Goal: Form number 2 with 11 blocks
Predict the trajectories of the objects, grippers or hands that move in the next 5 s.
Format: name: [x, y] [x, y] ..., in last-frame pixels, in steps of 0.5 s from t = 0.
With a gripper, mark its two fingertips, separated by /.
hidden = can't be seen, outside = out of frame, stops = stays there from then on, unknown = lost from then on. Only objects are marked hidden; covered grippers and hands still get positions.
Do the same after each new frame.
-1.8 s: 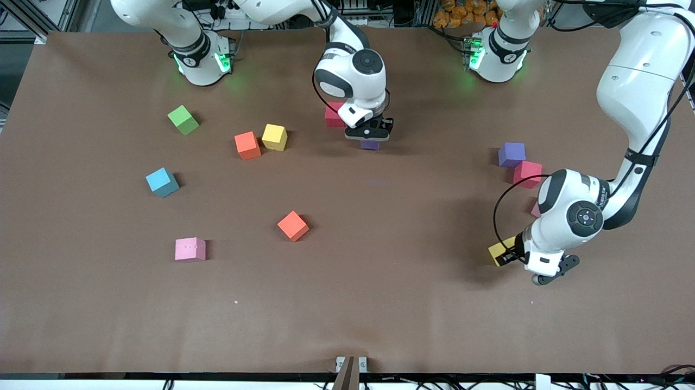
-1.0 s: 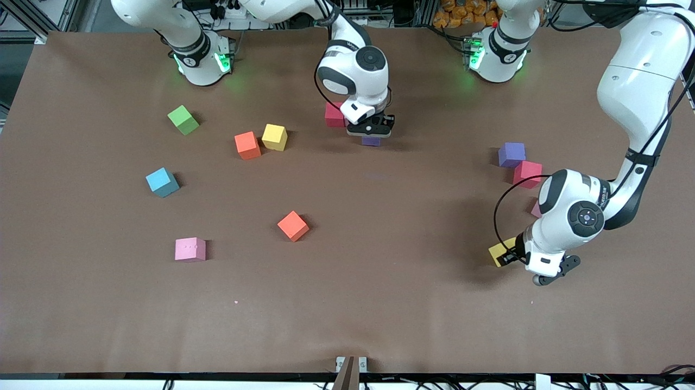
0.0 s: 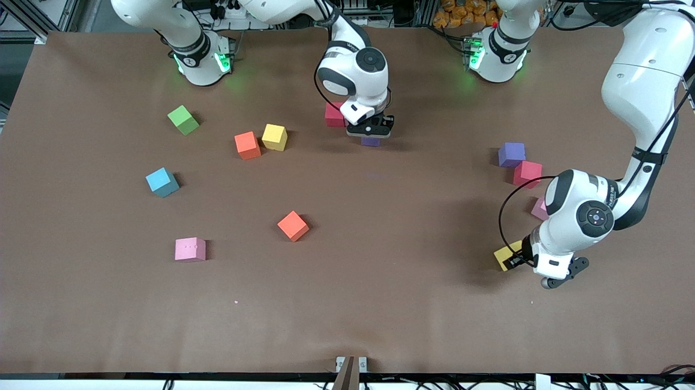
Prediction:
yellow cube: [509, 257] [509, 257] [509, 257] [509, 257] [509, 257] [505, 256] [492, 252] [471, 244] [414, 218] [372, 191] [373, 174]
robot's left gripper: [508, 265]/[522, 255] [509, 265]/[524, 255] [509, 265]/[524, 255] [509, 265]/[524, 255] [509, 265]/[524, 255] [509, 265]/[523, 255] [506, 265]/[520, 255] [471, 253]/[487, 243] [410, 225]/[426, 217] [363, 192]/[380, 186] [364, 178]/[381, 174]
robot's right gripper: [363, 134]/[379, 136] [362, 134]/[379, 135] [359, 133]/[381, 135] [361, 133]/[382, 135] [361, 133]/[383, 135] [358, 130]/[385, 132] [347, 133]/[376, 134] [298, 154]/[332, 156] [196, 193]/[232, 188] [157, 225]/[190, 214] [159, 250]/[185, 228]

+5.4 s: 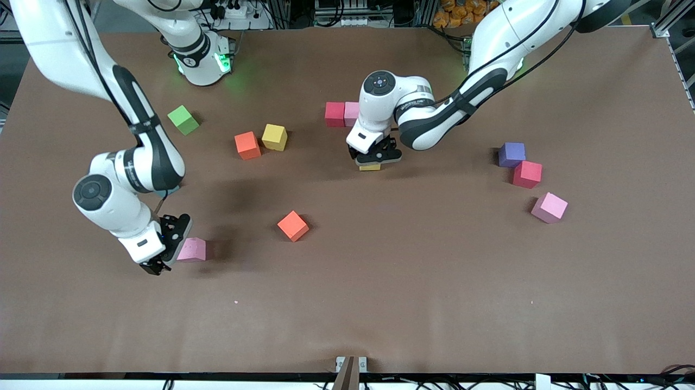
pink cube: [190, 250] [190, 250] [190, 250] [190, 250] [190, 250] [192, 249] [203, 239] [213, 229] hidden [306, 177] [328, 162]
robot's left gripper: [361, 162]/[378, 160] [364, 161]/[381, 159] [363, 158]/[380, 156] [362, 156]/[379, 155] [363, 155]/[379, 153] [362, 153]/[379, 152] [358, 153]/[384, 151] [361, 167]/[388, 163] [405, 203]/[430, 190] [483, 236]/[500, 215] [523, 232]/[535, 206]
robot's right gripper: [167, 269]/[180, 240] [175, 268]/[184, 240] [178, 265]/[184, 237] [178, 264]/[184, 235] [183, 262]/[188, 233] [187, 261]/[192, 234] [190, 258]/[194, 240] [208, 240]/[211, 221] [260, 215]/[262, 197] [306, 183]/[308, 166] [329, 168]/[332, 153]

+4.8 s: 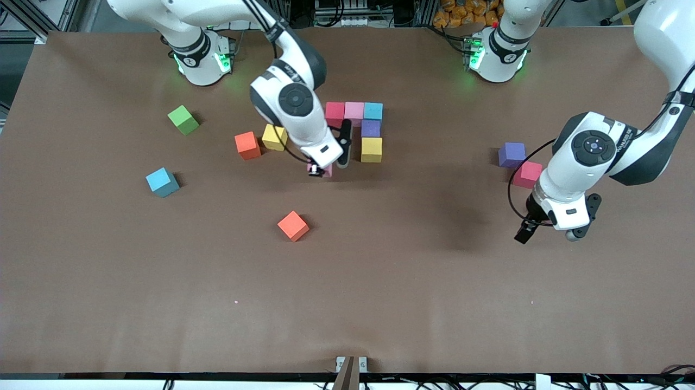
pink cube: [320, 166] [338, 156] [343, 155] [347, 153] stops
robot's left gripper: [519, 239]/[532, 214] [535, 227]/[545, 200] [545, 230]/[550, 202] [543, 229]/[550, 203] [547, 221]/[559, 198] [544, 213]/[556, 190] [539, 210]/[552, 188] [516, 197]/[535, 178] [513, 177]/[535, 162] [509, 168]/[532, 154] [503, 164]/[528, 154]
robot's right gripper: [320, 173]/[322, 157] [339, 161]/[342, 147] [344, 161]/[347, 147] [349, 159]/[352, 145] [351, 156]/[354, 143] [352, 157]/[354, 144] [352, 160]/[356, 139] [352, 161]/[357, 138] [344, 153]/[349, 128] [304, 185]/[315, 159] [253, 228]/[268, 202]

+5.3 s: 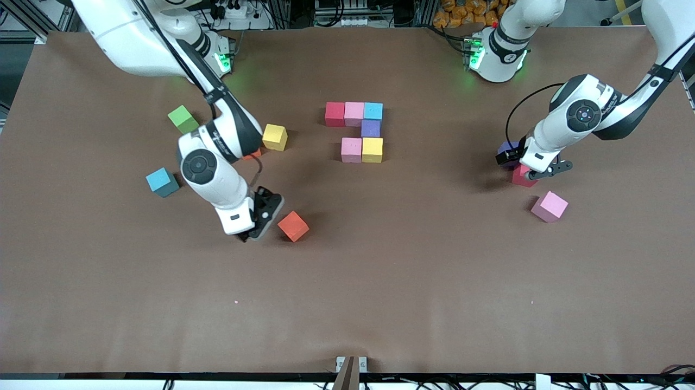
orange cube: [293, 226] [293, 226] [293, 226] [294, 226] [294, 226] [298, 215] [310, 189] [321, 170] [324, 164] [327, 158] [330, 153]
purple cube: [511, 155] [511, 155] [512, 155] [513, 166] [514, 177] [530, 189] [560, 200] [579, 205] [568, 207] [563, 208] [557, 209]
robot's left gripper: [501, 162]/[527, 154] [499, 160]/[524, 153] [503, 156]/[521, 151] [504, 159]/[520, 154] [493, 174]/[509, 168] [522, 194]/[538, 184] [554, 208]/[570, 196] [573, 211]/[588, 199] [562, 214]/[577, 202] [549, 218]/[564, 206] [548, 218]/[564, 205]
robot's right gripper: [253, 236]/[270, 210] [284, 225]/[302, 201] [282, 236]/[301, 213] [284, 236]/[303, 214] [287, 238]/[301, 222] [293, 222]/[304, 208] [309, 193]/[315, 177] [320, 177]/[323, 162] [324, 171]/[325, 156] [326, 166]/[326, 152] [331, 160]/[330, 145]

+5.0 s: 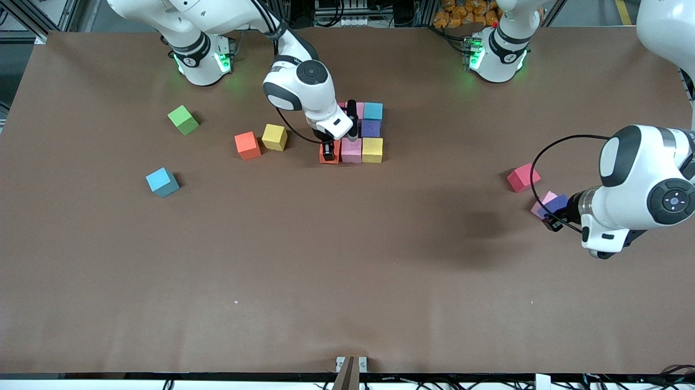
purple cube: [557, 209] [548, 207] [549, 207] [554, 207] [547, 207] [532, 209] [524, 216] [517, 221] [510, 222] [501, 222] [465, 217]
robot's left gripper: [548, 218]/[564, 205] [541, 216]/[557, 203] [541, 216]/[557, 203] [546, 216]/[561, 202] [539, 216]/[555, 203] [523, 215]/[541, 205] [516, 223]/[533, 213] [510, 225]/[528, 217] [498, 226]/[516, 218] [489, 224]/[508, 218] [473, 220]/[491, 215]
robot's right gripper: [331, 160]/[330, 145] [329, 160]/[329, 145] [329, 160]/[329, 146] [330, 159]/[330, 144] [331, 159]/[331, 144] [332, 159]/[331, 144] [334, 159]/[334, 145] [334, 161]/[334, 141] [334, 161]/[334, 138] [327, 152]/[326, 129] [279, 169]/[286, 144]

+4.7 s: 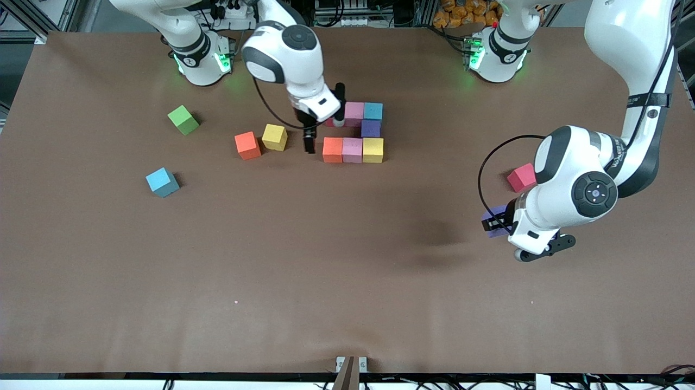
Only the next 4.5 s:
purple cube: [497, 222] [444, 213] hidden [367, 203] [353, 190] [349, 187] [345, 184] [341, 180] [336, 176] [334, 174]
light blue cube: [163, 182] [163, 182] [163, 182] hidden [163, 182] [163, 182] [163, 183] [163, 185] [164, 190] [175, 194]
robot's left gripper: [489, 224]/[507, 218] [447, 217]/[465, 213] [384, 208]/[401, 206] [349, 199]/[366, 198] [338, 190]/[355, 189] [335, 190]/[351, 188] [330, 187]/[347, 185] [327, 182]/[343, 180] [324, 179]/[340, 177] [323, 175]/[339, 174]
robot's right gripper: [312, 153]/[313, 129] [255, 181]/[266, 156] [207, 197]/[226, 173] [155, 204]/[177, 181] [146, 197]/[170, 179] [149, 193]/[172, 177] [146, 189]/[169, 174] [151, 186]/[167, 176] [153, 191]/[167, 181] [163, 194]/[178, 182]

